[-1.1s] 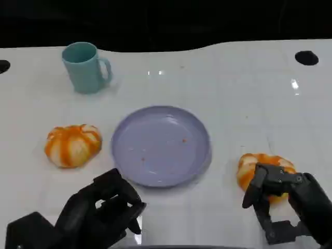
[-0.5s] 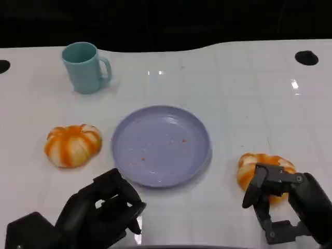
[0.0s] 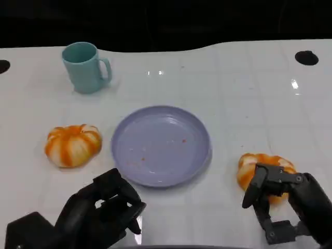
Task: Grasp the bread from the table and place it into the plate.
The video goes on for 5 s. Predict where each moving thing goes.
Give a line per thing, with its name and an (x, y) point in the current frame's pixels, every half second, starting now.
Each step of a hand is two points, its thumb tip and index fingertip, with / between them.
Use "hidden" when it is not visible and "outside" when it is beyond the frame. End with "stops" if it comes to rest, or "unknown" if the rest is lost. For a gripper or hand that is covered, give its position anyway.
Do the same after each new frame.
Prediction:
orange-striped bread: (266, 178) (266, 178) (266, 178) (266, 178) (266, 178) (266, 178) (261, 171) (255, 164) (253, 156) (246, 139) (210, 117)
left black robot hand: (140, 233)/(139, 203) (139, 233)/(139, 203) (139, 233)/(138, 203) (140, 233)/(139, 204) (141, 234)/(141, 205) (142, 237)/(142, 207) (144, 237)/(144, 207) (145, 238)/(145, 208) (146, 238)/(146, 208) stops
right black robot hand: (256, 202)/(244, 207) (260, 205)/(242, 183) (265, 208)/(239, 159) (272, 208)/(241, 148) (274, 205)/(244, 149) (268, 200)/(246, 151) (258, 189)/(243, 150) (249, 179)/(239, 149) (245, 171)/(239, 145) (235, 159)/(233, 132) (203, 138)/(198, 111)

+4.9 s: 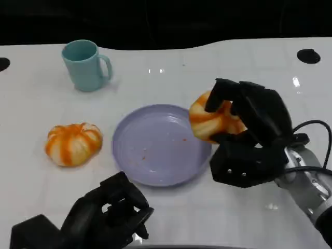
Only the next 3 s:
orange-striped bread: (218, 117) (177, 119) (172, 129) (168, 140) (168, 142) stops
right black robot hand: (210, 137)/(206, 110) (174, 140)/(165, 113) (173, 145)/(161, 108) (172, 151)/(158, 104) (193, 165)/(179, 130) (221, 182)/(207, 163) (248, 198)/(235, 197)

